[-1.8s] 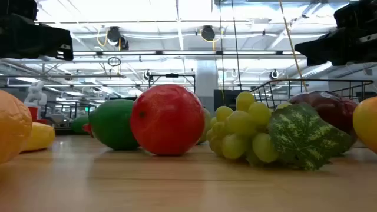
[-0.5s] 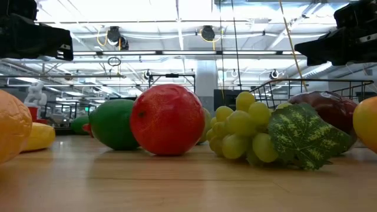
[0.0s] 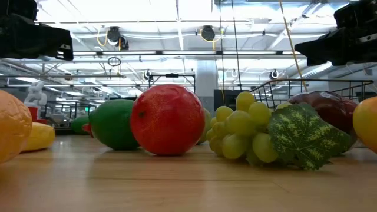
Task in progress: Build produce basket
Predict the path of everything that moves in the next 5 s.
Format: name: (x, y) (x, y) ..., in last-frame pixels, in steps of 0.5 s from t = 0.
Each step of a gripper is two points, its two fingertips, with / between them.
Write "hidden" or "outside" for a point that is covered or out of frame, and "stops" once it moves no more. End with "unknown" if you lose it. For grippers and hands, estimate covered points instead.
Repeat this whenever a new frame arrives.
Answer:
robot's left gripper: (68, 34)/(65, 33) (68, 34)/(65, 33) (68, 34)/(65, 33) (68, 34)/(65, 33) (68, 34)/(65, 33) (68, 34)/(65, 33) (68, 34)/(65, 33) (68, 34)/(65, 33) (68, 33)/(65, 32) (68, 31)/(65, 30) (87, 10)/(85, 8)
robot's right gripper: (295, 58)/(295, 58) (295, 58)/(295, 58) (295, 58)/(295, 58) (295, 58)/(295, 58) (295, 57)/(295, 57) (294, 48)/(294, 48) (293, 10)/(293, 10) outside outside outside outside

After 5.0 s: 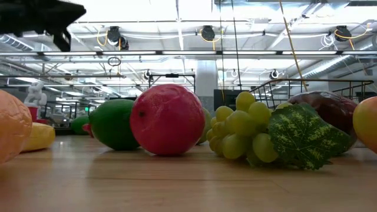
robot's left gripper: (87, 10)/(85, 8) outside outside outside outside outside outside outside outside outside outside

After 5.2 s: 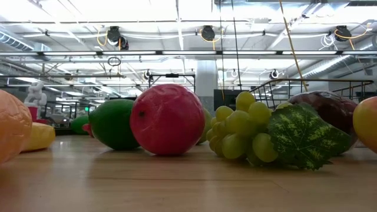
robot's left gripper: outside outside outside outside outside outside outside outside outside outside (23, 67)/(22, 39)

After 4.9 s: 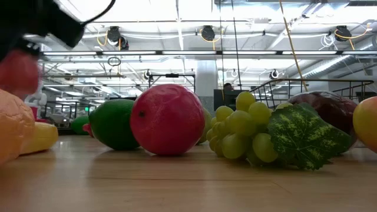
robot's left gripper: (2, 82)/outside outside outside outside outside outside outside outside outside outside outside

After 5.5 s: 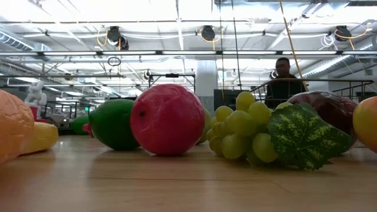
small red bell pepper: hidden hidden (244, 1) (241, 26) (245, 54) (250, 75) (256, 100) hidden hidden hidden hidden
black wire basket: (312, 112) (312, 112) (312, 112) (312, 112) (312, 112) (312, 112) (306, 111) (299, 112) stops
robot's left gripper: outside outside (158, 10)/outside (133, 36)/(151, 14) (129, 40)/(147, 19) (129, 42)/(147, 24) (129, 42)/(147, 24) (129, 42)/(147, 24) (132, 41)/(151, 22) stops
robot's right gripper: outside outside outside (230, 20)/(243, 36) (240, 52)/(253, 63) (243, 71)/(256, 80) (249, 98)/(262, 106) (246, 109)/(259, 118) (246, 111)/(260, 120) (246, 112)/(262, 121) (252, 110)/(267, 116)

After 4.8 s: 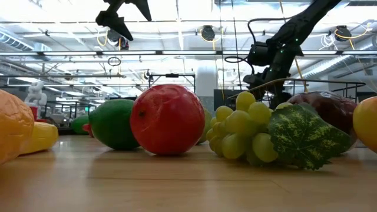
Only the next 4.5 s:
robot's left gripper: (132, 41)/(150, 22) (133, 41)/(150, 22) (133, 41)/(150, 23) (133, 43)/(151, 25) (143, 47)/(161, 29) (147, 46)/(165, 27) (146, 47)/(165, 27) (146, 47)/(165, 27) stops
robot's right gripper: (251, 111)/(266, 117) (251, 110)/(266, 116) (259, 112)/(274, 115) (259, 94)/(275, 98) (251, 96)/(262, 102) (254, 110)/(254, 111) (268, 107)/(269, 107) (270, 102)/(270, 102) (270, 99)/(273, 99) (275, 107)/(277, 107)

